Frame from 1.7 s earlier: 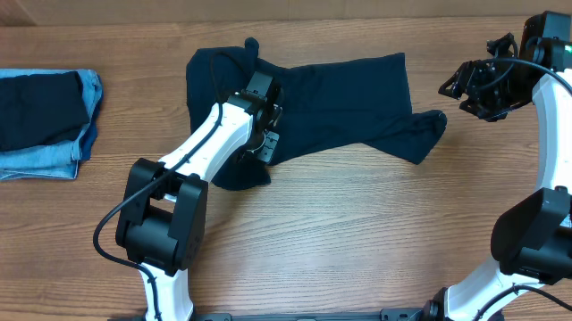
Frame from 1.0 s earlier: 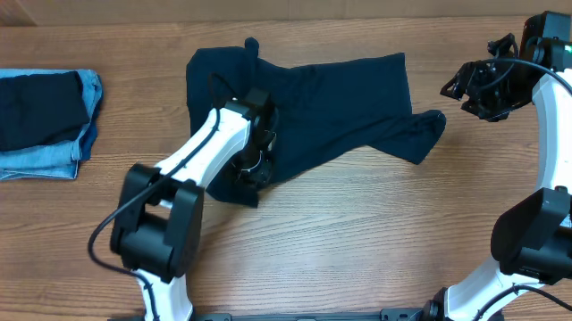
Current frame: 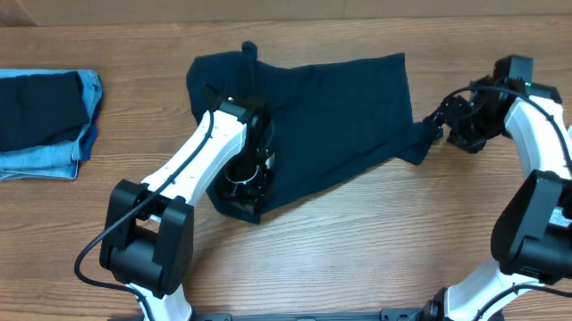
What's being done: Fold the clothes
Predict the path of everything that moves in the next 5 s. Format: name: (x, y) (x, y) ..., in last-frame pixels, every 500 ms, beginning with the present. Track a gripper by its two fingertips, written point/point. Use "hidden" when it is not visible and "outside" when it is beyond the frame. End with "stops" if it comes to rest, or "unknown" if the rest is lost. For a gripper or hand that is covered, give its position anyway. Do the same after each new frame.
dark navy T-shirt: (296, 127) (296, 127) (297, 128) (301, 134) (309, 141) (314, 145) (319, 149) (319, 149) (322, 149) (341, 145) (340, 145)
robot's left gripper: (252, 212)/(252, 212) (250, 215)/(251, 215) (250, 215)/(251, 215) (247, 216)/(247, 216) (238, 223)/(238, 224) (233, 225)/(234, 225) (234, 225)/(234, 225) (226, 223)/(239, 226) (228, 167)/(250, 170) (234, 159)/(251, 161) (227, 155)/(244, 155)
robot's right gripper: (427, 124)/(448, 141) (422, 135)/(440, 152) (426, 135)/(430, 139) (441, 182)/(441, 182) (453, 198)/(455, 199) (443, 178)/(456, 188) (397, 126)/(405, 129) (395, 134)/(402, 138) (413, 130)/(421, 134) (438, 122)/(452, 131) (433, 116)/(448, 125)

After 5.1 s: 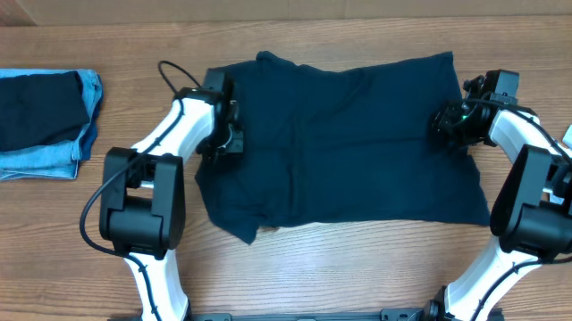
robot's left gripper: (220, 154)/(236, 153) (209, 156)/(224, 154) (213, 109)/(235, 107) (241, 85)/(257, 85) (245, 92)/(260, 92) (241, 78)/(255, 76) (200, 53)/(212, 49) (215, 42)/(230, 40) (221, 52)/(238, 56) (223, 136)/(240, 137) (237, 197)/(250, 196)
robot's right gripper: (432, 119)/(447, 128) (451, 119)/(466, 129) (465, 77)/(485, 90) (405, 78)/(418, 85) (396, 92)/(406, 97) (409, 79)/(419, 84) (416, 72)/(436, 83) (430, 65)/(449, 79) (449, 82)/(474, 100) (444, 125)/(472, 146) (422, 171)/(448, 192)

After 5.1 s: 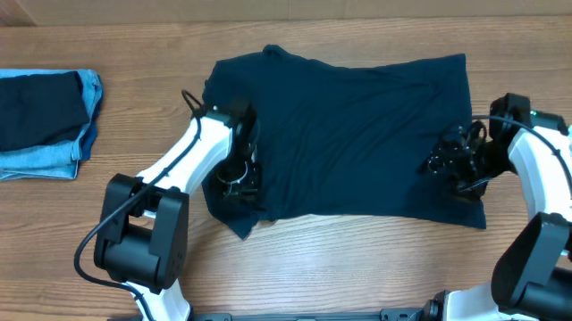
dark navy T-shirt: (338, 140) (338, 140) (328, 146) (318, 151) (312, 153) (315, 153) (316, 153) (318, 153) (319, 153) (327, 153) (341, 152)
robot's left gripper: (238, 203)/(252, 202) (242, 204)/(251, 203) (214, 214)/(220, 208) (196, 213)/(200, 207) (193, 211)/(201, 202) (220, 187)/(229, 181) (223, 196)/(231, 190) (217, 172)/(226, 167) (205, 143)/(216, 140) (216, 133)/(231, 132) (225, 99)/(245, 99)
robot's right gripper: (418, 172)/(443, 192) (411, 163)/(434, 182) (411, 162)/(435, 182) (414, 164)/(442, 185) (407, 159)/(418, 166) (408, 155)/(411, 158) (443, 150)/(446, 153) (444, 128)/(448, 131) (420, 147)/(422, 148) (453, 142)/(456, 144) (433, 128)/(446, 140)

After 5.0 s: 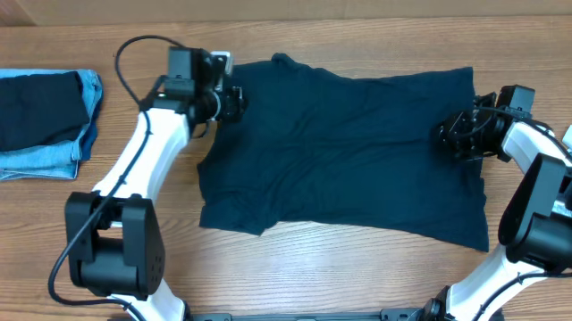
dark navy T-shirt: (341, 152) (341, 152) (341, 152) (341, 152) (341, 152) (341, 152) (323, 144) (310, 139) stops
robot's left gripper: (225, 99)/(245, 99) (235, 108)/(246, 108) (212, 105)/(216, 104) (201, 97)/(212, 95) (235, 81)/(247, 80) (248, 98)/(248, 98) (206, 96)/(206, 96) (196, 77)/(207, 75) (219, 104)/(227, 104) (246, 127)/(254, 128) (203, 167)/(239, 171)
robot's right gripper: (433, 128)/(446, 140) (448, 96)/(461, 108) (451, 98)/(465, 109) (449, 102)/(463, 114) (449, 102)/(463, 114) (448, 105)/(462, 118) (448, 106)/(461, 119) (446, 118)/(462, 131) (446, 136)/(464, 154) (444, 147)/(464, 166) (445, 148)/(465, 167)

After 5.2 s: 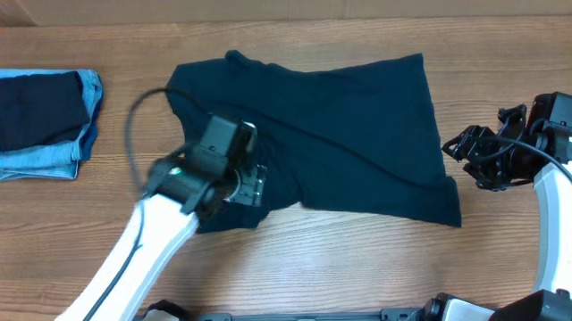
dark navy T-shirt: (309, 139) (309, 139) (305, 145) (303, 152) (303, 154) stops
robot's left gripper: (222, 176)/(256, 182) (248, 205)/(268, 214) (248, 232)/(248, 232) (234, 252)/(234, 252) (232, 251)/(234, 251) (231, 251)/(233, 252) (230, 251)/(231, 252) (225, 250)/(235, 253) (225, 250)/(234, 253) stops
robot's right gripper: (445, 148)/(465, 168) (445, 156)/(467, 177) (452, 165)/(477, 187) (449, 176)/(474, 199) (436, 204)/(440, 207) (431, 219)/(431, 219) (439, 231)/(439, 231) (450, 212)/(454, 218) (439, 202)/(458, 227) (435, 221)/(451, 244) (430, 225)/(438, 239)

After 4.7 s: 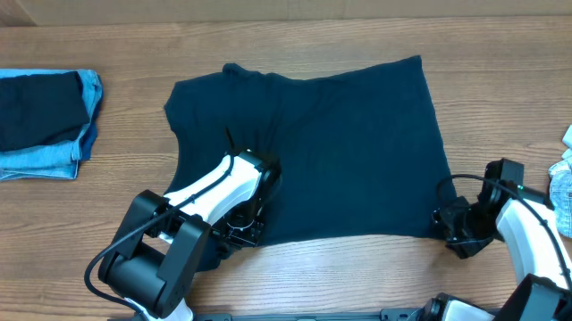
dark navy T-shirt: (304, 158) (304, 157) (303, 156) (303, 153) (302, 145) (300, 139) (299, 135) stops
robot's left gripper: (230, 251)/(230, 251) (230, 251)/(230, 252) (230, 252)/(230, 252) (228, 238)/(228, 238) (218, 217)/(218, 217) (222, 188)/(222, 189) (218, 177)/(218, 177) (213, 169)/(215, 170) (190, 147)/(208, 153) (218, 163)/(239, 164) (208, 204)/(227, 200)
robot's right gripper: (433, 224)/(447, 247) (433, 229)/(435, 233) (433, 239)/(434, 239) (444, 222)/(444, 222) (439, 200)/(439, 200) (440, 179)/(440, 179) (439, 159)/(439, 159) (431, 142)/(440, 152) (422, 135)/(433, 148) (414, 153)/(424, 168) (414, 153)/(423, 167)

